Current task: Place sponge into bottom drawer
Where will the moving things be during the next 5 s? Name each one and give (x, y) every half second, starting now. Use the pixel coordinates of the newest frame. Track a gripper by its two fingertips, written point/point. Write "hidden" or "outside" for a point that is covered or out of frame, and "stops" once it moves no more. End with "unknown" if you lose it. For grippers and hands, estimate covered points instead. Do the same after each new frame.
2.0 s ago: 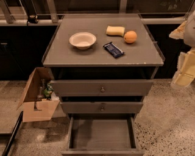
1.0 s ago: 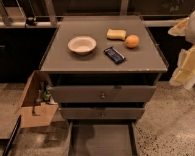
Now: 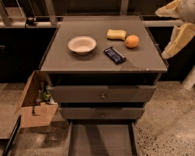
yellow sponge: (116, 35) (116, 35) (116, 35) (116, 35) (116, 35) (116, 35) (116, 35) (116, 35) (116, 35) (117, 37) (118, 41)
robot gripper: (156, 13)/(163, 57) (151, 9)/(159, 51) (147, 5)/(155, 46) (142, 2)/(149, 39) (139, 0)/(143, 33) (127, 1)/(132, 33) (123, 2)/(128, 35) (123, 2)/(127, 35) (122, 4)/(126, 37) (122, 6)/(126, 38) (122, 6)/(126, 38)

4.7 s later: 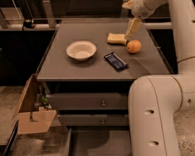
yellow sponge: (117, 39) (118, 42) (118, 43) (118, 43) (118, 43) (118, 43) (118, 43) (118, 43) (118, 43) (118, 44) (118, 44)
robot gripper: (122, 6)/(126, 38) (122, 6)/(125, 38) (120, 8)/(124, 39) (118, 11)/(122, 41) (115, 14)/(120, 43) (116, 17)/(120, 46) (117, 22)/(120, 50) (117, 28)/(121, 53) (116, 31)/(120, 53) (115, 37)/(118, 51) (115, 39)/(118, 49)

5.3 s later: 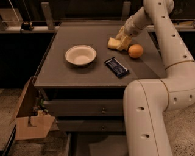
yellow sponge: (118, 44) (118, 44) (119, 39) (119, 34) (118, 34) (116, 34) (116, 31) (114, 23) (113, 20) (113, 20) (115, 19)
robot gripper: (115, 39)/(118, 49) (115, 39)/(118, 49) (116, 33)/(118, 44) (117, 27)/(119, 40) (114, 27)/(117, 41) (112, 26)/(116, 41) (112, 23)/(115, 38) (110, 14)/(113, 31) (109, 11)/(112, 28) (109, 11)/(112, 28) (112, 10)/(114, 27)

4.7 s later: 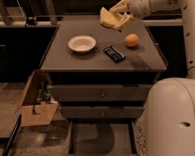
yellow sponge: (113, 20) (116, 19) (115, 28) (111, 41) (110, 46) (109, 49) (110, 53) (112, 59) (113, 65) (114, 72) (115, 79)
robot gripper: (109, 11)/(112, 28) (114, 9)/(115, 27) (113, 18)/(114, 36) (109, 32)/(110, 50) (107, 37)/(108, 55) (107, 40)/(108, 58) (109, 44)/(108, 62) (112, 50)/(109, 68) (114, 57)/(110, 75) (115, 65)/(110, 81) (117, 72)/(111, 87)

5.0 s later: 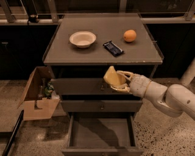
yellow sponge: (115, 79) (116, 83) (116, 94) (115, 107) (115, 113) (115, 116) (115, 116) (113, 118) (112, 121) (110, 123) (108, 125)
robot gripper: (117, 72)/(111, 87) (117, 77)/(111, 91) (117, 88)/(111, 101) (118, 101)/(111, 112) (117, 107)/(110, 118) (117, 110)/(110, 121) (117, 111)/(110, 122) (115, 113)/(110, 124) (112, 115)/(109, 127) (110, 118)/(107, 129) (108, 119)/(106, 130)

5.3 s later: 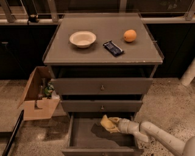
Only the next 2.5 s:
yellow sponge: (108, 124) (109, 123) (109, 124) (107, 128) (107, 129) (106, 129)
robot gripper: (108, 119)/(106, 129) (109, 118)/(107, 128) (109, 119)/(107, 129) (108, 123)/(105, 132) (107, 124)/(105, 133) (107, 125)/(105, 133)

